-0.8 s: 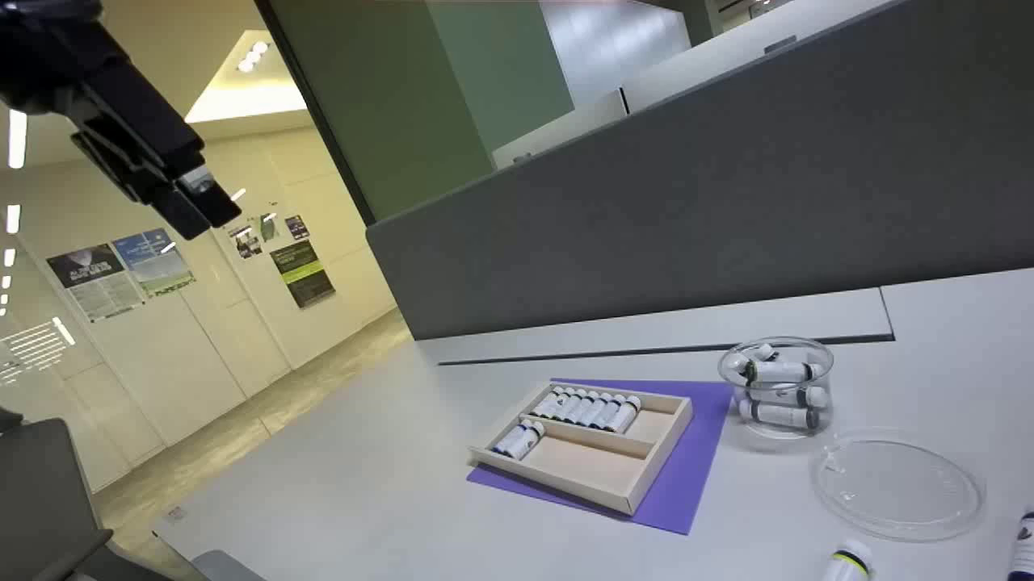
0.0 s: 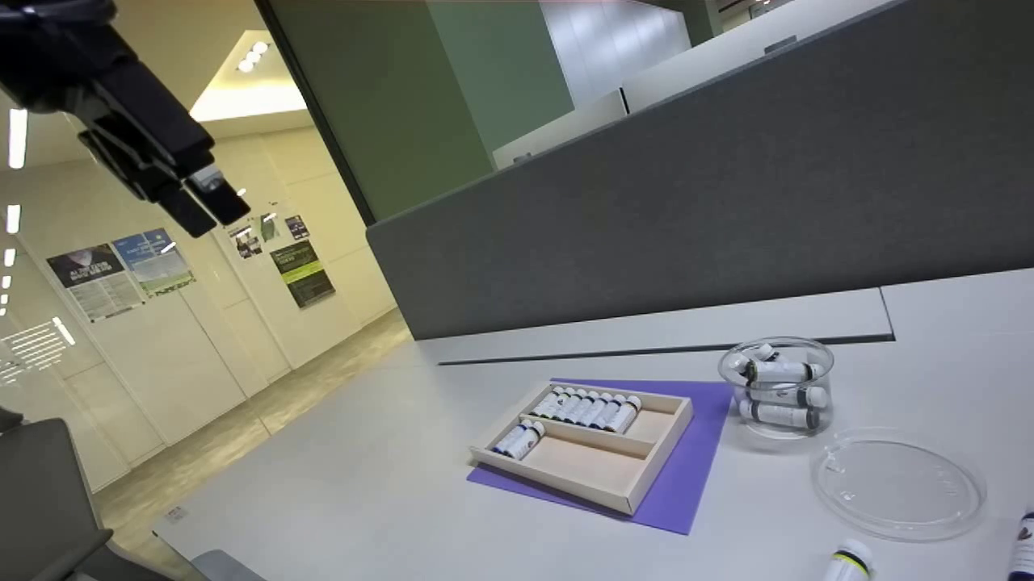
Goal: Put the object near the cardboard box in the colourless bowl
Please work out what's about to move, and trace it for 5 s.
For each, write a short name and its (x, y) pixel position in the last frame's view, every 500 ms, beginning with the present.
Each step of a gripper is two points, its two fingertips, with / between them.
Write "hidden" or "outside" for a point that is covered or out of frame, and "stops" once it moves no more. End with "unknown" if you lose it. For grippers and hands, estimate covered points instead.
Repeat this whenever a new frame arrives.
white tube with yellow band: (845, 571) (845, 571) (845, 571) (845, 571) (845, 571) hidden hidden hidden hidden hidden (796, 418)
black two-finger gripper: (204, 231)/(238, 216) (393, 279)/(472, 272) (593, 331)/(730, 336) (582, 331)/(712, 335) (640, 381)/(771, 397) (708, 447)/(833, 460) (776, 514)/(895, 522) (840, 576)/(949, 579) (843, 566)/(889, 579) (823, 498)/(855, 513) (797, 405)/(824, 417)

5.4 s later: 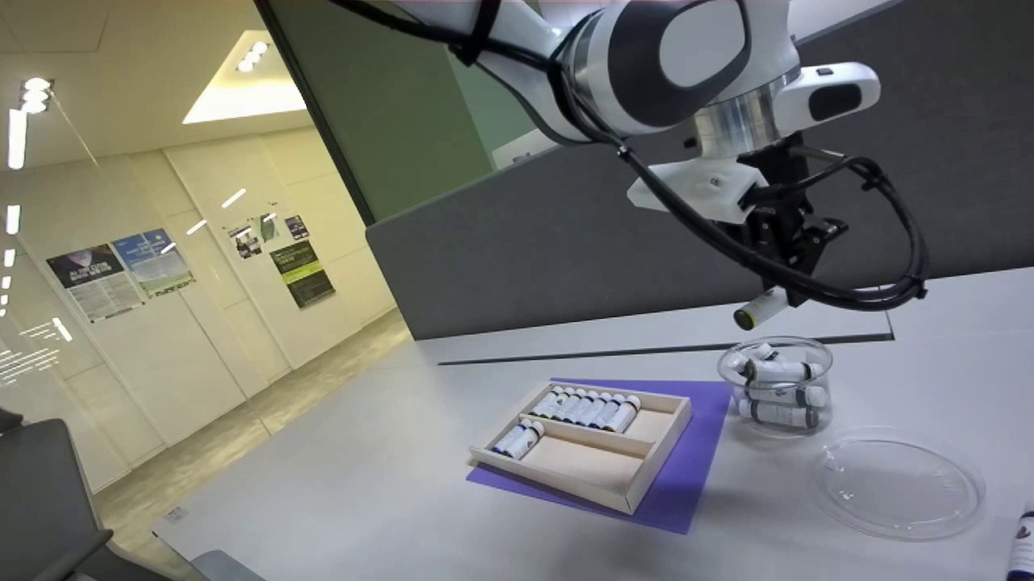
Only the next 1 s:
white tube with yellow band: (766, 305) (760, 333) (782, 387)
black two-finger gripper: (769, 294)/(795, 302) (763, 322)/(789, 329) (743, 312)/(797, 329)

